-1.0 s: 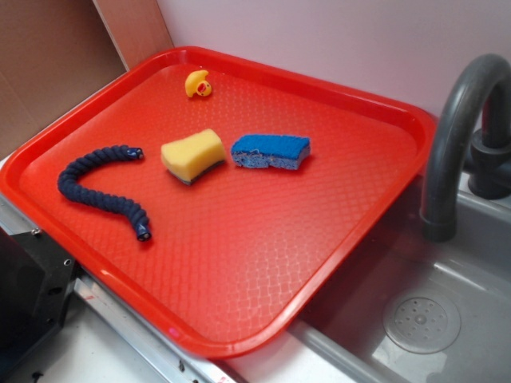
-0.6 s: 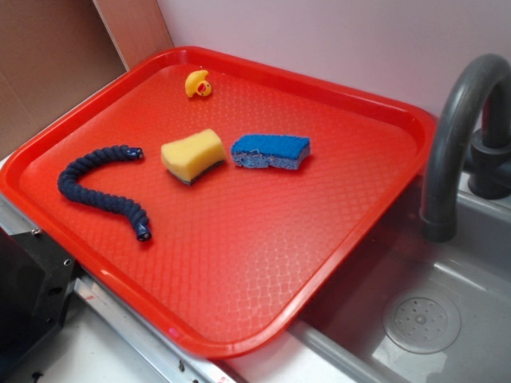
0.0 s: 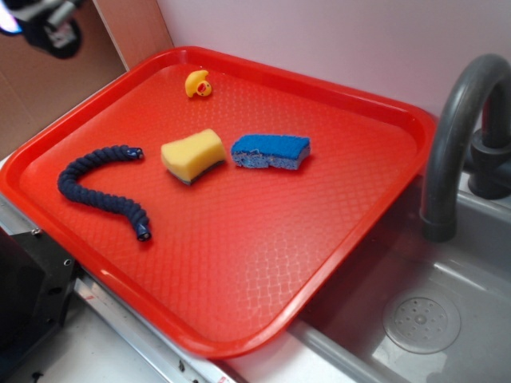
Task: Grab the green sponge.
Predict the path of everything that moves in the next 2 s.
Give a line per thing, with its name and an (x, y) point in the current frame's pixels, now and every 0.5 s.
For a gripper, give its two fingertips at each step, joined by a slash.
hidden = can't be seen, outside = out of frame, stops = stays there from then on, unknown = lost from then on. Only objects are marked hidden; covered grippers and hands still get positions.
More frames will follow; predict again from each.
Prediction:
robot's right gripper: (25, 34)/(69, 49) (128, 70)/(170, 92) (167, 121)/(205, 148) (166, 149)/(203, 177) (183, 159)/(213, 185)

